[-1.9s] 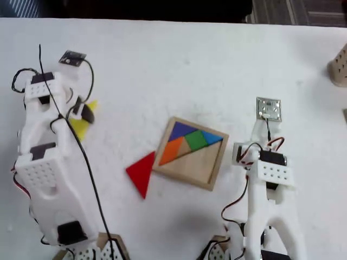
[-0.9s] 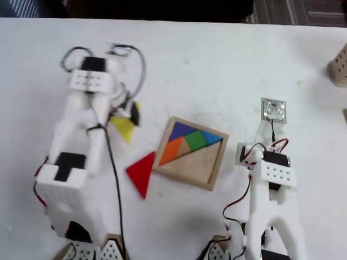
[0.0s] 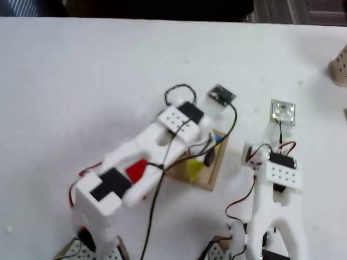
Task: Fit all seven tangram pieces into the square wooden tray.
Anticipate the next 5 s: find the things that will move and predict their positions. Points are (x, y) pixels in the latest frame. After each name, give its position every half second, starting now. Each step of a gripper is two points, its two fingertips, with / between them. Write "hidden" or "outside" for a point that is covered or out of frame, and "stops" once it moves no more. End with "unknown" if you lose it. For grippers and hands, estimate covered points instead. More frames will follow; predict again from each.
yellow triangle: (197, 162) (198, 164) (198, 164) (200, 163) (205, 161) (207, 159) (208, 159) (208, 159) (209, 158) (212, 159) (231, 166)
square wooden tray: (191, 153) (191, 153) (191, 153) (191, 153) (191, 153) (191, 153) (191, 153) (192, 153) (192, 153) (196, 153) (218, 156)
purple triangle: hidden hidden (181, 130) (181, 130) (181, 130) (181, 130) (181, 130) (181, 130) (181, 130) (185, 129) (213, 131)
orange parallelogram: hidden (171, 151) (171, 151) (171, 151) (171, 151) (171, 151) (171, 151) (171, 151) (171, 151) (175, 150) (199, 147)
green square: hidden (196, 140) (196, 140) (196, 140) (196, 140) (196, 140) (196, 140) (196, 140) (195, 140) (199, 141) (224, 145)
small blue triangle: (211, 138) (211, 138) (211, 138) (211, 138) (211, 138) (211, 138) hidden hidden hidden (216, 138) (241, 147)
small tan triangle: hidden (184, 148) (184, 148) (184, 148) hidden (184, 148) (184, 148) (184, 149) (184, 149) (187, 150) (210, 151)
left gripper: (188, 154)/(209, 164) (176, 144)/(202, 158) (124, 138)/(133, 140) (99, 137)/(107, 138) (99, 138)/(108, 139) stops
right gripper: (267, 164)/(257, 162) (267, 164)/(257, 162) (268, 161)/(259, 159) (236, 156)/(226, 157) (206, 174)/(198, 180) (217, 167)/(208, 170) (222, 155)/(213, 159) (222, 144)/(213, 149) (215, 137)/(205, 141) (213, 131)/(204, 135) (243, 137)/(234, 139)

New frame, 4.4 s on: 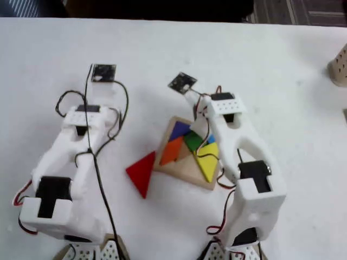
yellow triangle: (209, 158) (225, 162) (254, 182) (255, 186) (256, 191) (256, 192) (257, 190) (257, 189) (257, 188) (256, 187) (250, 181)
square wooden tray: (192, 153) (211, 153) (247, 166) (248, 171) (250, 175) (250, 177) (252, 174) (253, 172) (253, 172) (252, 171) (247, 165)
purple triangle: (181, 129) (202, 128) (256, 142) hidden hidden hidden hidden hidden hidden hidden hidden
orange parallelogram: (171, 151) (190, 147) (234, 147) (236, 151) (237, 156) (238, 157) (240, 154) hidden hidden hidden hidden
green square: (195, 140) (216, 141) (258, 161) hidden hidden hidden hidden hidden hidden hidden hidden
small blue triangle: (211, 138) (233, 142) (273, 170) hidden hidden hidden (276, 181) hidden hidden hidden hidden
small tan triangle: (184, 150) (202, 150) (241, 157) (242, 161) (243, 166) hidden hidden hidden hidden hidden hidden
right gripper: (208, 131)/(199, 135) (234, 134)/(225, 137) (277, 152)/(268, 149) (269, 159)/(259, 158) (260, 167)/(250, 167) (249, 172)/(240, 173) (250, 166)/(240, 167) (249, 165)/(238, 166) (242, 166)/(232, 168) (235, 166)/(224, 168) (228, 159)/(218, 161)

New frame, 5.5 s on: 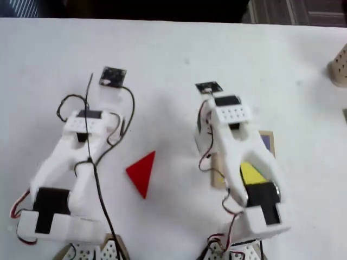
red triangle: (142, 173) (142, 173) (142, 173) (141, 173) (141, 172) (146, 171) (152, 169) (156, 168) stops
left gripper: (103, 138)/(115, 141) (111, 150)/(131, 153) (120, 161)/(147, 166) (125, 168)/(155, 173) (126, 168)/(152, 173) (128, 166)/(148, 171) (129, 164)/(144, 168) (133, 163)/(148, 168) (139, 164)/(166, 174) (144, 160)/(170, 177) (145, 156)/(166, 173)
right gripper: (222, 151)/(212, 153) (224, 152)/(214, 154) (226, 152)/(215, 155) (227, 153)/(216, 155) (227, 153)/(216, 155) (228, 153)/(217, 155) (230, 152)/(219, 155) stops

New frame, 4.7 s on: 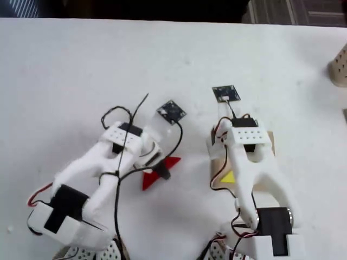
red triangle: (156, 168) (154, 164) (151, 159) (146, 153) (146, 153) (146, 153) (140, 153) (133, 152) (128, 151) stops
left gripper: (146, 158)/(169, 178) (144, 155)/(164, 171) (139, 151)/(156, 161) (132, 146)/(146, 151) (133, 145)/(152, 153) (135, 144)/(159, 155) (129, 145)/(157, 152) (120, 146)/(154, 148) (113, 148)/(149, 146) (111, 151)/(142, 151) (108, 151)/(138, 150)

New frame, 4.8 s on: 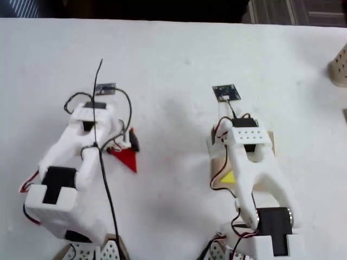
red triangle: (126, 151) (126, 151) (125, 151) (124, 151) (124, 151) (123, 143) (121, 135) (121, 131) (122, 127) (123, 122) (124, 119)
left gripper: (108, 152)/(138, 151) (108, 151)/(137, 150) (107, 149)/(132, 149) (106, 148)/(133, 149) (106, 153)/(139, 152) (109, 149)/(133, 152) (108, 145)/(124, 151) (107, 141)/(123, 148) (107, 134)/(123, 143) (108, 127)/(124, 138) (109, 117)/(128, 132)

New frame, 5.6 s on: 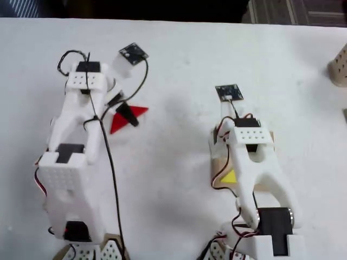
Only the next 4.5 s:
red triangle: (125, 115) (124, 114) (121, 112) (93, 127) (74, 150) (70, 151) stops
left gripper: (111, 104)/(137, 125) (113, 106)/(135, 121) (118, 102)/(136, 115) (100, 105)/(111, 112) (67, 116)/(79, 115) (50, 121)/(62, 119) (50, 137)/(65, 134) (55, 156)/(73, 152) (56, 157)/(81, 148) (56, 154)/(88, 140)

